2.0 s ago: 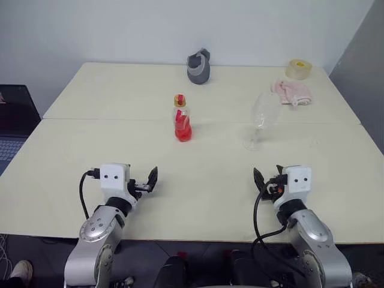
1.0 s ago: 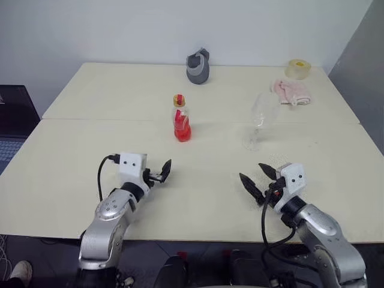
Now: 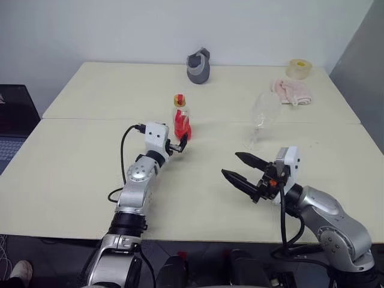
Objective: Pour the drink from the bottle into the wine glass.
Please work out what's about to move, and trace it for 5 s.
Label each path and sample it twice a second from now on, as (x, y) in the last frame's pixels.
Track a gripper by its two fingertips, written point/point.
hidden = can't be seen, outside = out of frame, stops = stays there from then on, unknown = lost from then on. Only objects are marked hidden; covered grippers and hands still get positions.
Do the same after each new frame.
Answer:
plastic bottle of red drink: (182, 120) (182, 120) (182, 120) (181, 121) (185, 127) (196, 130) (207, 134) (202, 140) (193, 146) (193, 140) (194, 134)
yellow bottle cap with red tape: (179, 100) (179, 100) (179, 100) (178, 101) (184, 107) (196, 110) (209, 112) (203, 116) (190, 119) (192, 114) (193, 109)
left gripper: (164, 129)/(187, 133) (172, 120)/(193, 123) (176, 116)/(198, 118) (175, 115)/(190, 116) (181, 119)/(194, 122) (194, 122)/(206, 128) (207, 125)/(219, 133) (207, 132)/(216, 141) (202, 138)/(208, 148) (200, 132)/(208, 141) (198, 125)/(207, 135)
right gripper: (221, 170)/(235, 153) (222, 167)/(236, 151) (225, 165)/(239, 149) (225, 165)/(240, 149) (221, 146)/(238, 131) (212, 131)/(226, 120) (202, 116)/(213, 108) (192, 119)/(199, 109) (180, 125)/(184, 112) (179, 117)/(191, 101) (178, 110)/(197, 91)

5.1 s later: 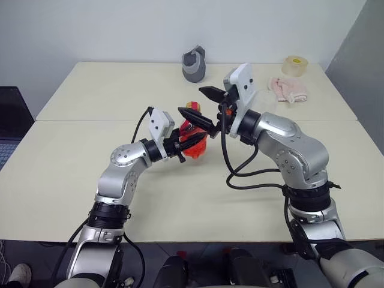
plastic bottle of red drink: (194, 133) (194, 133) (189, 150) (182, 148) (184, 137) (191, 129) (189, 129) (189, 128) (192, 128) stops
yellow bottle cap with red tape: (193, 108) (193, 109) (189, 124) (182, 123) (183, 112) (190, 104) (189, 105) (188, 103) (191, 102) (193, 103) (191, 106)
left gripper: (197, 124)/(207, 133) (197, 124)/(207, 133) (196, 142)/(204, 152) (192, 141)/(198, 150) (191, 130)/(199, 138) (195, 122)/(205, 130) (194, 122)/(203, 131) (195, 122)/(203, 129) (197, 121)/(206, 129) (198, 122)/(208, 129) (197, 124)/(206, 132)
right gripper: (178, 108)/(199, 89) (182, 106)/(192, 96) (182, 125)/(184, 114) (195, 130)/(196, 109) (192, 118)/(201, 94) (178, 103)/(195, 83) (199, 106)/(216, 84) (196, 107)/(212, 86) (175, 108)/(191, 85) (183, 105)/(199, 84) (206, 110)/(222, 91)

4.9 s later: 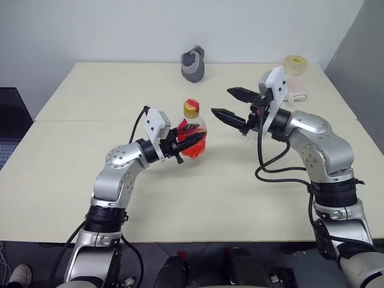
plastic bottle of red drink: (192, 131) (192, 129) (192, 129) (193, 128) (190, 148) (188, 147) (188, 143) (188, 140) (169, 131) (144, 115) (134, 122)
yellow bottle cap with red tape: (191, 106) (192, 104) (192, 103) (193, 100) (216, 92) (242, 145) (255, 164) (265, 173) hidden hidden hidden
left gripper: (197, 125)/(206, 133) (196, 123)/(205, 131) (197, 123)/(206, 131) (199, 122)/(207, 130) (196, 140)/(204, 148) (194, 139)/(202, 146) (194, 136)/(202, 143) (193, 133)/(203, 139) (168, 124)/(181, 127) (137, 108)/(154, 109) (126, 115)/(144, 115)
right gripper: (211, 109)/(227, 90) (189, 115)/(202, 94) (177, 110)/(188, 92) (178, 102)/(184, 92) (201, 96)/(206, 86) (229, 146)/(236, 139) (243, 161)/(257, 155) (253, 167)/(274, 161) (228, 164)/(247, 147) (200, 156)/(215, 132) (190, 152)/(204, 127)

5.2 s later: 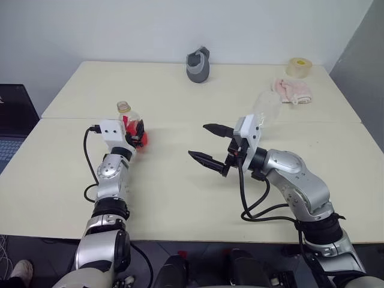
clear wine glass: (262, 119) (262, 119) (262, 119) (262, 119) (261, 118) (251, 117) (220, 117) (200, 125) (199, 129) stops
left gripper: (124, 119)/(142, 119) (117, 132)/(143, 132) (126, 143)/(151, 147) (158, 146)/(179, 160) (170, 147)/(188, 166) (165, 151)/(184, 168) (144, 173)/(166, 186) (130, 178)/(155, 187) (123, 162)/(150, 168) (112, 144)/(139, 148) (112, 132)/(139, 135)
right gripper: (188, 151)/(203, 125) (193, 155)/(208, 131) (211, 159)/(229, 139) (241, 150)/(263, 141) (243, 134)/(262, 129) (235, 129)/(246, 127) (209, 132)/(216, 129) (192, 143)/(203, 136) (201, 157)/(214, 143) (206, 167)/(217, 148) (202, 164)/(215, 145)

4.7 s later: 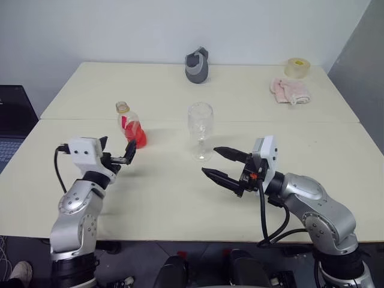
plastic bottle of red drink: (131, 125) (131, 125) (131, 125) (142, 122) (171, 99) (171, 91) (172, 89) (172, 86) (170, 85) (169, 83) (170, 80)
left gripper: (107, 136)/(134, 139) (116, 128)/(142, 132) (124, 121)/(146, 124) (137, 116)/(152, 118) (169, 97)/(180, 103) (172, 87)/(177, 99) (176, 80)/(176, 94) (173, 76)/(171, 91) (174, 75)/(169, 89) (174, 74)/(168, 87) (175, 71)/(167, 84)
right gripper: (202, 168)/(214, 149) (202, 161)/(215, 142) (203, 162)/(216, 142) (203, 155)/(217, 136) (206, 130)/(221, 113) (200, 125)/(217, 109) (199, 125)/(214, 109) (197, 123)/(214, 107) (196, 124)/(215, 106) stops

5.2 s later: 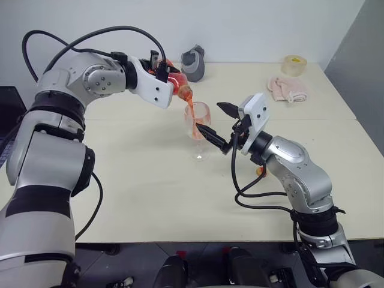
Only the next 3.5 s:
plastic bottle of red drink: (172, 79) (172, 79) (172, 79) (172, 75) (166, 65) (126, 109) (118, 121) (123, 128)
left gripper: (176, 70)/(167, 82) (176, 69)/(167, 82) (177, 70)/(168, 82) (176, 66)/(171, 79) (165, 57)/(175, 72) (121, 104)/(136, 107) (112, 116)/(130, 117) (114, 125)/(138, 127)
right gripper: (196, 123)/(217, 104) (196, 123)/(217, 103) (196, 123)/(217, 103) (196, 124)/(217, 105) (198, 131)/(218, 110) (205, 161)/(221, 135) (206, 177)/(219, 150) (206, 176)/(220, 148)

